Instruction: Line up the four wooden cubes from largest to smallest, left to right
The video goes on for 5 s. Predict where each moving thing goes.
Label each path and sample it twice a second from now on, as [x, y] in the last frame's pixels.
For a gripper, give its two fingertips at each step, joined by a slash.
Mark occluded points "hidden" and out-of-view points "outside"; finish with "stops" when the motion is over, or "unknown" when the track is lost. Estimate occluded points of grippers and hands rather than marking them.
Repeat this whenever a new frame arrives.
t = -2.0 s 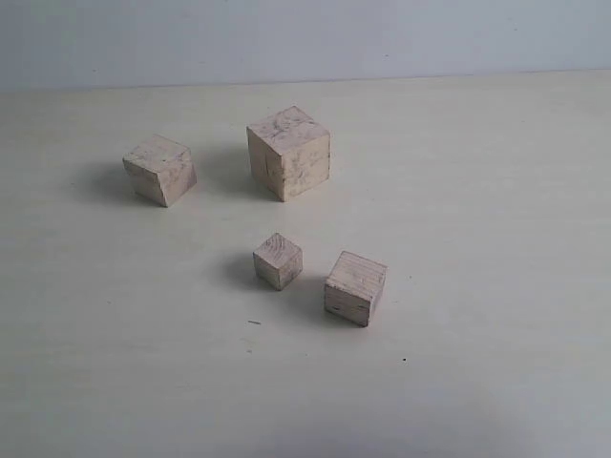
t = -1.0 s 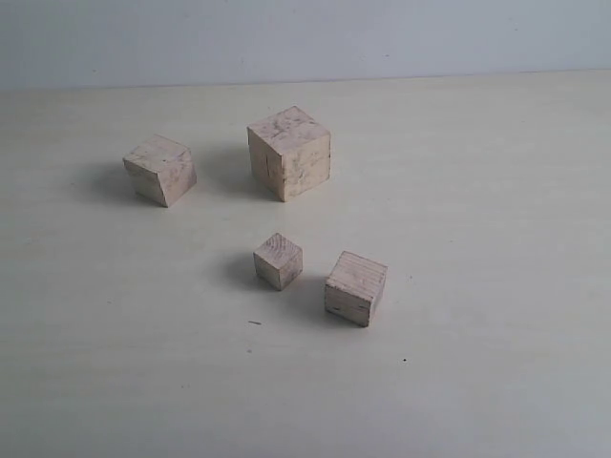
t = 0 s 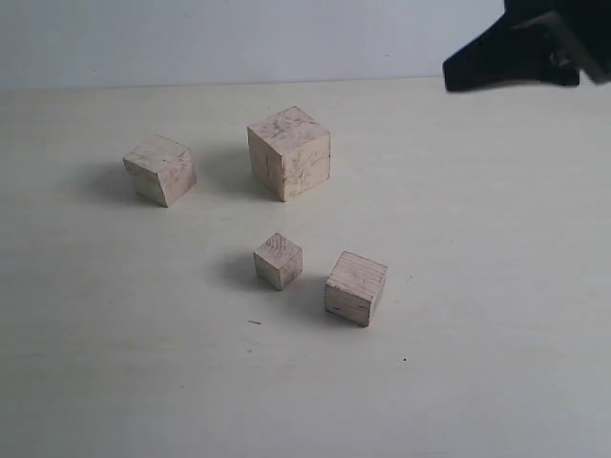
largest wooden cube: [289, 153] [289, 153] [289, 153] [289, 153] [289, 153] [290, 153] [291, 153] [158, 182] [217, 232] [201, 208] [202, 217]
robot's right gripper: [448, 79]/[448, 79] [427, 101]/[427, 101] [341, 66]/[349, 63] [283, 97]/[348, 70] [260, 125]/[322, 95] [259, 147]/[317, 118] [267, 155]/[313, 132] [159, 205]/[170, 149] [217, 256]/[218, 200] [199, 231]/[209, 176] [201, 243]/[208, 188]

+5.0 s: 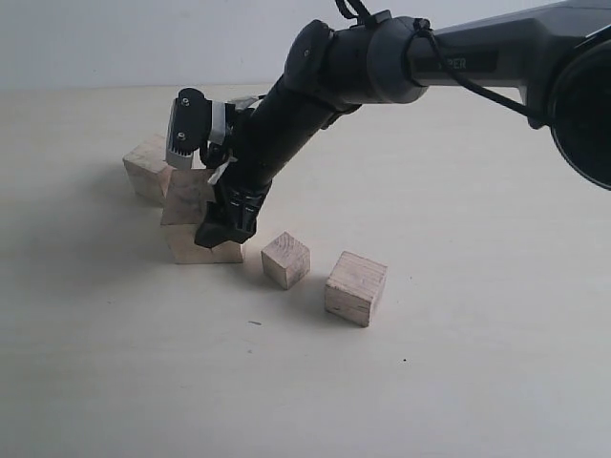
second-largest wooden cube: [159, 170] [159, 170] [159, 170] [159, 170] [159, 170] [159, 170] [159, 171] [158, 173] [177, 88] [259, 55] [292, 107]
robot's right gripper: [201, 243]/[208, 188] [202, 243]/[207, 187] [207, 237]/[216, 180] [200, 224]/[210, 163] [110, 79]/[168, 42] [105, 128]/[163, 95] [127, 173]/[179, 139] [136, 171]/[174, 145] [128, 71]/[170, 43] [261, 42]/[286, 7] [270, 116]/[288, 84]

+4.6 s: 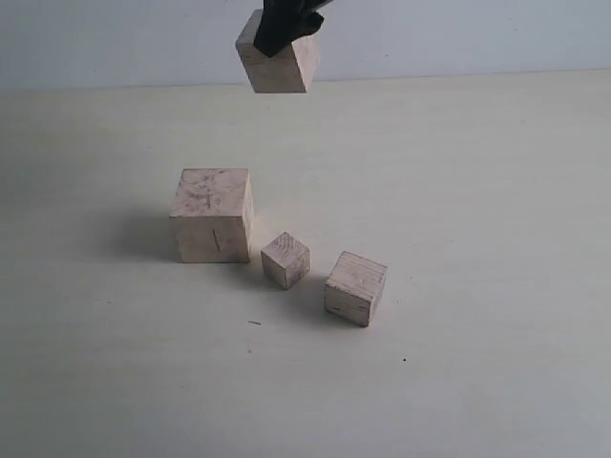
second-largest wooden cube: [278, 52] [296, 120] [307, 180] [291, 204] [280, 217] [270, 221] [266, 221] stops
robot's right gripper: [263, 52]/[284, 16] [272, 124]/[288, 90] [295, 176]/[304, 136] [288, 220]/[288, 180] [279, 232]/[278, 193] [269, 233]/[269, 195] [265, 233]/[267, 196] [261, 245]/[266, 196] [307, 141]/[320, 132] [400, 179]/[400, 178] [360, 269]/[379, 230]

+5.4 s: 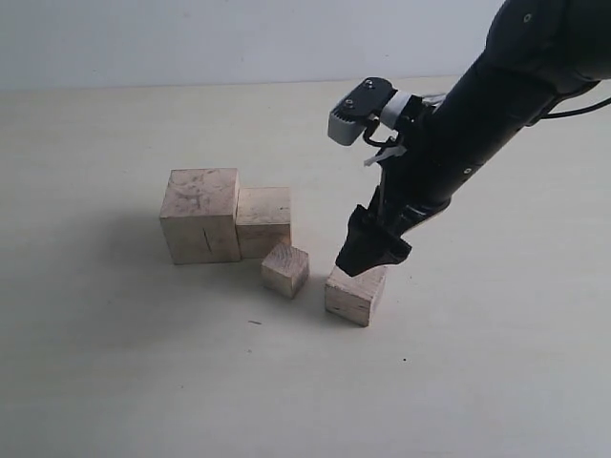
third-largest wooden cube: [356, 288] [356, 288] [360, 280] [396, 192] [351, 208] [327, 215] [321, 224] [320, 224] [318, 223] [315, 223] [312, 223]
robot's right gripper: [343, 267]/[379, 213] [337, 311]/[371, 255] [355, 301]/[379, 268] [385, 217]/[413, 193] [358, 225]/[359, 194] [333, 233]/[331, 199] [326, 243]/[323, 210] [322, 249]/[322, 202] [357, 218]/[370, 170] [342, 225]/[360, 181] [340, 225]/[358, 181]

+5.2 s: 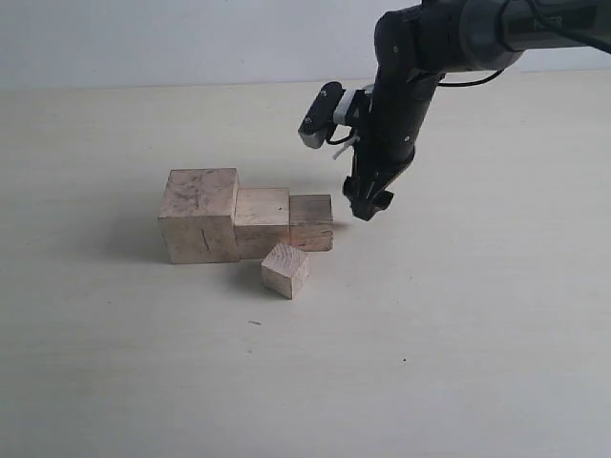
robot's right gripper: [361, 215]/[382, 170] [387, 203]/[390, 201] [321, 223]/[321, 223] [284, 277]/[304, 256] [272, 287]/[310, 242] [271, 280]/[308, 238] [268, 288]/[306, 247] [269, 302]/[305, 269] [274, 297]/[300, 273] [269, 305]/[306, 271] [264, 297]/[304, 262]

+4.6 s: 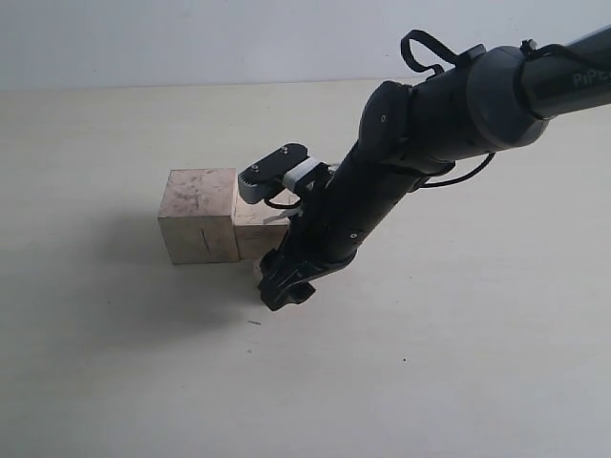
smallest wooden cube: [278, 276] [278, 277] [278, 299] [401, 208] [414, 201] [390, 212] [372, 222] [366, 228] [366, 229] [366, 229] [356, 226]
robot's right gripper: [267, 305]/[306, 268] [264, 297]/[304, 262] [270, 315]/[297, 291] [373, 241]/[402, 214] [430, 206]/[441, 175] [387, 216]/[396, 189] [374, 244]/[384, 221] [367, 243]/[379, 218] [375, 197]/[400, 174] [402, 229]/[437, 213] [374, 231]/[408, 213]

